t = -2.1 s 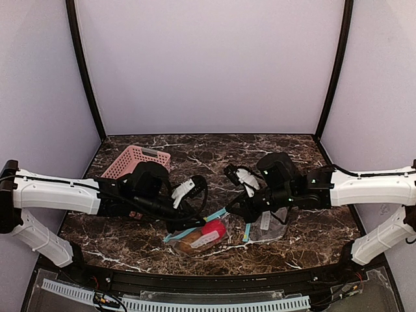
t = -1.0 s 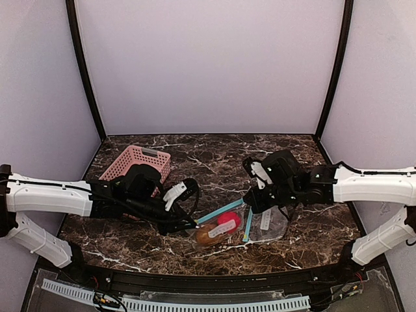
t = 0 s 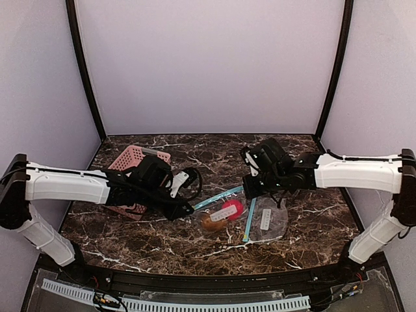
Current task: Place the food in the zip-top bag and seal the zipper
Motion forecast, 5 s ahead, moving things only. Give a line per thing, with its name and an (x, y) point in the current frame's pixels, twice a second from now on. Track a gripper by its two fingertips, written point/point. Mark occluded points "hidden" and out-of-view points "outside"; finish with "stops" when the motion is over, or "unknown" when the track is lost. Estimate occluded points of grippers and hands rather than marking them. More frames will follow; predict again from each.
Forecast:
clear zip-top bag with blue zipper: (220, 211) (219, 197) (216, 189) stops
brown potato: (213, 221) (211, 206) (212, 196) stops
round red fruit: (232, 209) (231, 200) (228, 187) stops
clear zip-top bag with blue zipper: (266, 219) (266, 219) (266, 219) (266, 219) (261, 220) (258, 200) (246, 186) (233, 183) (230, 185) (228, 186) (224, 188)
left gripper: (194, 209)/(193, 212) (196, 188)/(194, 191) (204, 177)/(198, 187) (190, 169)/(188, 172) (174, 194)/(173, 198) (185, 204)/(184, 208) (203, 206)/(202, 210) (210, 218)/(208, 222) stops
right gripper: (244, 186)/(247, 190) (237, 176)/(239, 180) (244, 174)/(247, 183) (273, 205)/(274, 214) (275, 212)/(276, 216) (272, 189)/(273, 193) (263, 177)/(264, 179) (252, 172)/(252, 175) (248, 173)/(249, 177) (247, 174)/(248, 177) (245, 175)/(245, 178)

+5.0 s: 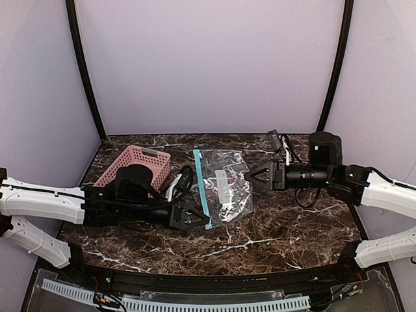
clear zip-top bag with blue zipper: (224, 188) (209, 198) (196, 205) (190, 208) (185, 215) (187, 215) (190, 221) (191, 225) (191, 229) stops
left gripper: (210, 218)/(209, 222) (203, 215)/(202, 218) (197, 211)/(196, 214) (192, 210)/(191, 213) (186, 212)/(185, 215) (183, 211)/(182, 215) (186, 215)/(184, 218) (185, 214)/(183, 217) (179, 212)/(177, 215) (176, 211)/(174, 214) (172, 211)/(171, 214)
right gripper: (244, 175)/(245, 178) (225, 198)/(226, 202) (204, 216)/(205, 221) (188, 221)/(190, 227) (180, 221)/(183, 228) (177, 222)/(180, 228) (178, 225)/(181, 230) (180, 226)/(183, 231) (180, 227)/(184, 231) (181, 229)/(185, 233) (176, 227)/(179, 231)

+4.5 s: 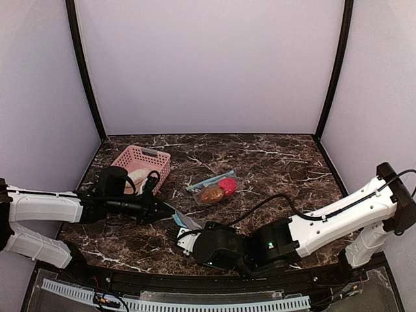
clear zip-top bag with blue zipper: (190, 229) (189, 230) (187, 231) (186, 231) (186, 229) (190, 227) (194, 226) (194, 227) (198, 224) stops
left gripper: (176, 211)/(174, 214) (172, 211)/(171, 214) (168, 210)/(167, 213) (164, 210)/(163, 213) (163, 210)/(162, 213) (164, 209)/(164, 212) (167, 207)/(166, 211) (166, 206)/(165, 209) (171, 192)/(168, 199) (176, 193)/(173, 199) (180, 198)/(179, 202)
right gripper: (181, 229)/(185, 233) (175, 227)/(179, 231) (169, 225)/(173, 229) (163, 223)/(167, 228) (159, 219)/(162, 224) (162, 220)/(165, 224) (171, 220)/(174, 224) (171, 220)/(175, 224) (183, 214)/(185, 219) (186, 212)/(188, 216) (187, 211)/(189, 215)

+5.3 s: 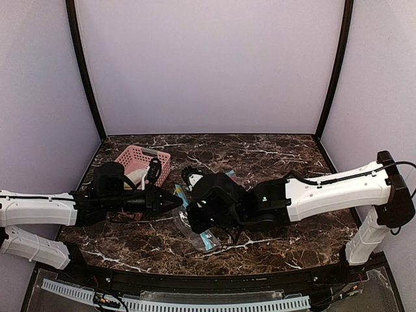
clear zip-top bag with blue zipper: (196, 220) (196, 220) (197, 219) (196, 220) (194, 221) (194, 221) (194, 221) (193, 220) (195, 216) (199, 213) (200, 211)
left gripper: (183, 201)/(183, 203) (185, 201)/(184, 203) (185, 201)/(184, 203) (183, 203)/(183, 206) (183, 205)/(182, 208) (181, 206)/(180, 209) (180, 207)/(179, 209) (177, 207)/(177, 210) (174, 212)/(174, 214) (180, 210)/(179, 213) (188, 202)/(187, 210)
right gripper: (188, 210)/(190, 214) (187, 209)/(189, 214) (186, 206)/(189, 211) (181, 204)/(184, 210) (181, 207)/(183, 212) (181, 208)/(183, 212) (180, 208)/(182, 212) (174, 208)/(176, 211) (176, 203)/(178, 206) (179, 199)/(181, 202) (179, 198)/(181, 201)

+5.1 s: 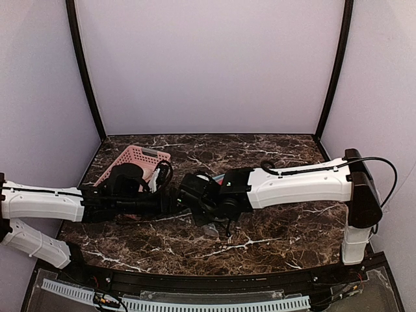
left gripper: (190, 201)/(188, 209) (192, 203)/(191, 212) (194, 211)/(193, 218) (190, 217)/(189, 222) (188, 219)/(187, 223) (188, 220)/(187, 223) (186, 222)/(184, 226) (187, 222)/(185, 226) (177, 193)/(172, 200) (147, 174)/(143, 182) (142, 172)/(138, 179)
right gripper: (179, 198)/(181, 201) (179, 198)/(181, 201) (180, 199)/(182, 202) (182, 197)/(184, 200) (192, 203)/(194, 207) (194, 210)/(195, 213) (194, 206)/(196, 210) (197, 202)/(199, 206) (193, 198)/(195, 202) (190, 195)/(192, 199) (189, 194)/(191, 198)

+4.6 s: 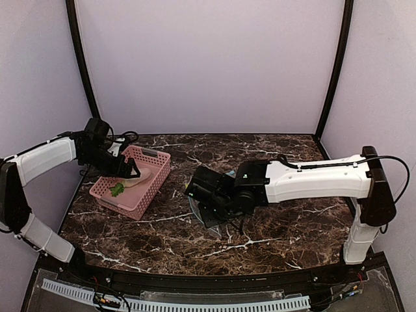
clear zip-top bag with blue zipper: (207, 210) (206, 209) (205, 209) (205, 209) (205, 208) (204, 204) (201, 198) (200, 196) (200, 196) (200, 198) (201, 207)
white radish with green leaves: (131, 181) (131, 181) (132, 181) (135, 183) (133, 177) (137, 163) (169, 190) (180, 208) (182, 212) (183, 218) (186, 219)
left gripper: (140, 171)/(136, 179) (142, 172)/(138, 179) (144, 173)/(139, 180) (144, 180)/(137, 184) (140, 177)/(133, 181) (143, 162)/(138, 168) (176, 187)/(173, 193) (187, 203)/(184, 208) (188, 207)/(185, 212) (189, 215)/(185, 220) (191, 216)/(187, 221)
right gripper: (190, 195)/(192, 199) (189, 194)/(191, 198) (188, 193)/(190, 197) (188, 193)/(190, 197) (188, 193)/(190, 196) (186, 190)/(188, 194) (181, 186)/(183, 190) (178, 184)/(180, 187) (179, 182)/(181, 186) (179, 184)/(181, 188) (180, 198)/(182, 202)

